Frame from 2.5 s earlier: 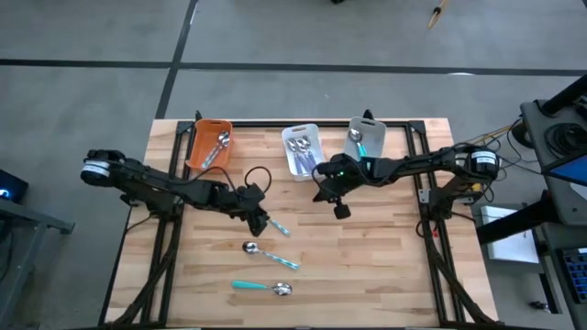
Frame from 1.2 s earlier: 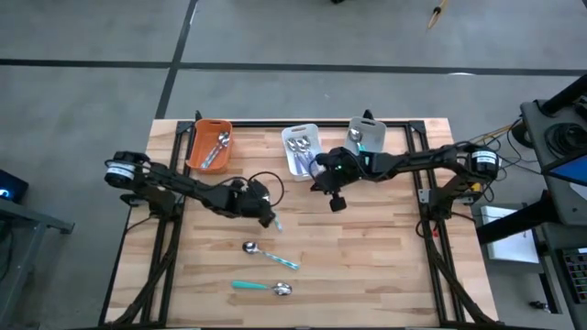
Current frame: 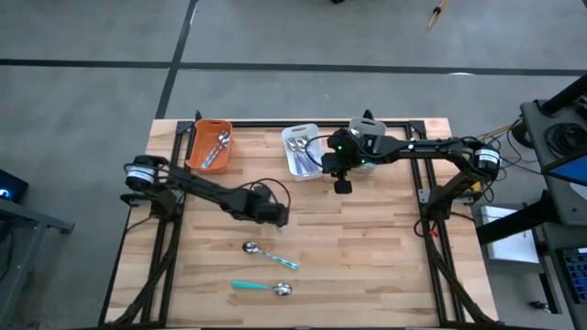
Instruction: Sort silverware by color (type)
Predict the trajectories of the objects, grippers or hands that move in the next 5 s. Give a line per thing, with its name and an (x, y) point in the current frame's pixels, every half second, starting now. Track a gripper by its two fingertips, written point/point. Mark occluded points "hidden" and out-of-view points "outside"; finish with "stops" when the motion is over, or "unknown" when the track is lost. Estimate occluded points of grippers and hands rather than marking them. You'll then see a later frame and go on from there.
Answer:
spoon with blue-and-white patterned handle: (271, 213) hidden (263, 210) (262, 212) (261, 212) (256, 211) (250, 205) (238, 183) (223, 158) (214, 149) (205, 139)
robot's left gripper: (267, 214)/(273, 215) (263, 208)/(273, 210) (249, 211)/(259, 214) (253, 204)/(262, 208) (254, 203)/(261, 205) (255, 201)/(255, 202) (257, 200)/(257, 200) (241, 176)/(241, 176) (220, 145)/(220, 145) (212, 132)/(212, 132) (209, 133)/(209, 133)
robot's right gripper: (323, 173)/(323, 173) (323, 173)/(323, 173) (323, 173)/(323, 173) (323, 173)/(323, 173) (323, 173)/(323, 173) (323, 173)/(323, 173) (323, 173)/(323, 173) (323, 173)/(323, 173) (324, 173)/(324, 173) (326, 174)/(326, 174) (314, 162)/(314, 162)

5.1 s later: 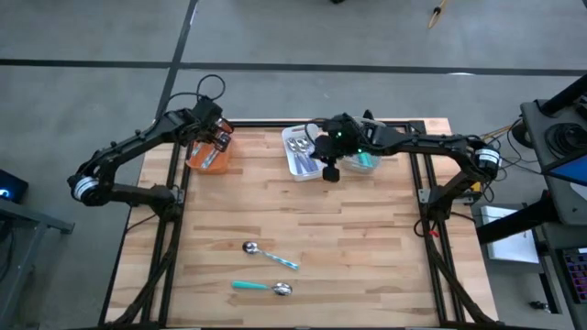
spoon with blue-and-white patterned handle: (204, 138) (210, 144) (211, 147) stops
robot's left gripper: (210, 132)/(210, 132) (215, 138)/(215, 138) (214, 144)/(214, 144) (214, 147)/(215, 147) (214, 146)/(216, 148) (213, 140)/(215, 141) (226, 138)/(228, 140) (243, 156)/(244, 158) (256, 185)/(256, 187) (257, 225)/(257, 228) (256, 264)/(256, 267)
robot's right gripper: (310, 157)/(310, 157) (310, 129)/(310, 129) (317, 119)/(317, 119) (317, 122)/(317, 122) (317, 122)/(317, 122) (317, 122)/(317, 122) (317, 122)/(318, 122) (315, 126)/(315, 126) (305, 162)/(305, 162) (301, 208)/(301, 208) (296, 254)/(296, 254)

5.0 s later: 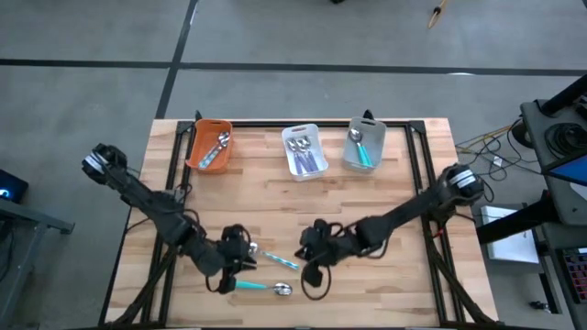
spoon with blue-and-white patterned handle: (270, 255) (270, 255) (270, 255) (270, 255) (270, 255) (270, 255) (270, 255) (271, 253) (274, 247) (285, 229) (286, 219)
robot's left gripper: (256, 264)/(256, 267) (255, 282)/(255, 285) (257, 283)/(256, 287) (261, 276)/(260, 279) (266, 264)/(266, 267) (267, 264)/(267, 267) (267, 264)/(267, 267) (267, 264)/(267, 267) (266, 263)/(266, 266) (252, 243)/(252, 247) (244, 231)/(243, 241)
robot's right gripper: (296, 254)/(296, 254) (280, 263)/(280, 263) (276, 258)/(276, 255) (275, 260)/(277, 249) (274, 255)/(276, 245) (266, 257)/(267, 246) (267, 256)/(269, 245) (270, 257)/(272, 247) (272, 251)/(272, 250) (283, 230)/(283, 230) (294, 217)/(294, 216)

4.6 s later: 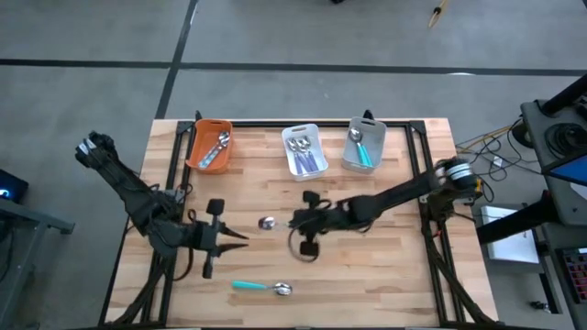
spoon with blue-and-white patterned handle: (287, 225) (285, 220) (280, 225) (271, 221) (267, 222) (265, 219) (264, 215) (258, 213) (252, 212) (245, 214) (245, 216)
robot's left gripper: (249, 239)/(248, 243) (245, 231)/(243, 241) (256, 219)/(256, 230) (265, 224)/(264, 235) (269, 214)/(268, 225) (273, 222)/(272, 227) (273, 216)/(273, 216) (264, 209)/(264, 209) (256, 209)/(256, 209) (249, 212)/(249, 212) (250, 217)/(250, 217)
robot's right gripper: (288, 225)/(288, 224) (296, 216)/(296, 215) (283, 226)/(283, 226) (270, 221)/(269, 220) (271, 223)/(270, 223) (269, 225)/(268, 224) (271, 223)/(264, 218) (264, 224)/(258, 218) (261, 227)/(259, 221) (271, 225)/(270, 220) (260, 215)/(259, 207)

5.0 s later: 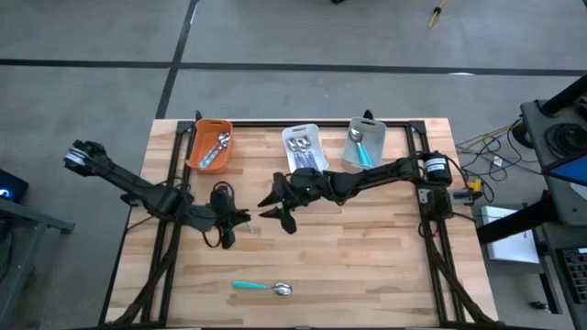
spoon with blue-and-white patterned handle: (245, 216) (254, 216) (259, 217) (264, 217) (274, 196) (276, 189) (276, 187) (275, 187) (272, 185) (245, 161) (213, 134)
robot's left gripper: (250, 217)/(250, 217) (259, 220)/(259, 220) (269, 222)/(269, 222) (260, 203)/(263, 212) (256, 188)/(260, 198) (269, 185)/(275, 194) (273, 185)/(279, 193) (276, 186)/(277, 188) (275, 184)/(275, 185) (250, 165)/(250, 165) (212, 142)/(212, 142)
robot's right gripper: (260, 215)/(259, 207) (253, 219)/(252, 210) (252, 217)/(252, 215) (254, 206)/(254, 206) (273, 180)/(273, 179) (277, 174)/(277, 173) (278, 172)/(278, 172) (278, 172)/(278, 172) (276, 174)/(279, 170) (284, 172)/(290, 164) (293, 172)/(298, 165)

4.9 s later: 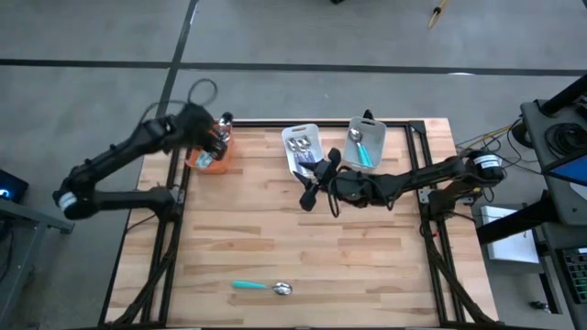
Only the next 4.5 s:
spoon with blue-and-white patterned handle: (216, 132) (205, 139) (207, 143) (209, 147) stops
robot's left gripper: (215, 140)/(215, 140) (206, 143)/(206, 143) (209, 146)/(209, 146) (214, 147)/(215, 147) (210, 147)/(212, 148) (211, 146)/(214, 148) (215, 141)/(220, 145) (238, 179)/(243, 184) (252, 244)/(251, 253) (255, 262)/(255, 270)
robot's right gripper: (293, 171)/(298, 164) (293, 174)/(298, 167) (292, 177)/(296, 170) (291, 190)/(295, 183) (291, 193)/(295, 186) (292, 194)/(295, 186) (292, 194)/(296, 187) (293, 199)/(296, 192) stops

